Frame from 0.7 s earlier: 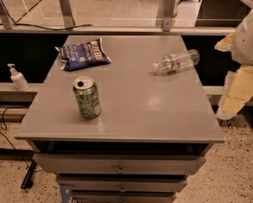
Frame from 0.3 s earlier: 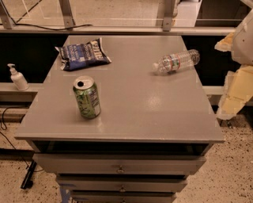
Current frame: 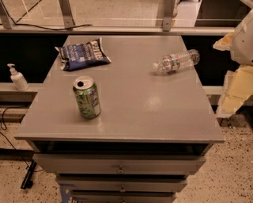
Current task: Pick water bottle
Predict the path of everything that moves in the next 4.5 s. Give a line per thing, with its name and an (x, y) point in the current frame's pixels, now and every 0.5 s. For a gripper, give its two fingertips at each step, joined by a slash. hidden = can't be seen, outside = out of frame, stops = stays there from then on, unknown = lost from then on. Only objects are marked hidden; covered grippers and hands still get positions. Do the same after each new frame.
clear plastic water bottle: (177, 62) (177, 62) (177, 62) (177, 62) (177, 62) (177, 62) (176, 63) (175, 63) (174, 63) (176, 56)
robot gripper: (221, 116)/(214, 47) (214, 102)/(208, 38) (210, 92)/(205, 34) (206, 84)/(203, 32) (202, 76)/(201, 30) (191, 76)/(190, 34) (181, 75)/(180, 45) (175, 73)/(175, 55) (175, 72)/(176, 57) (177, 66)/(178, 51)

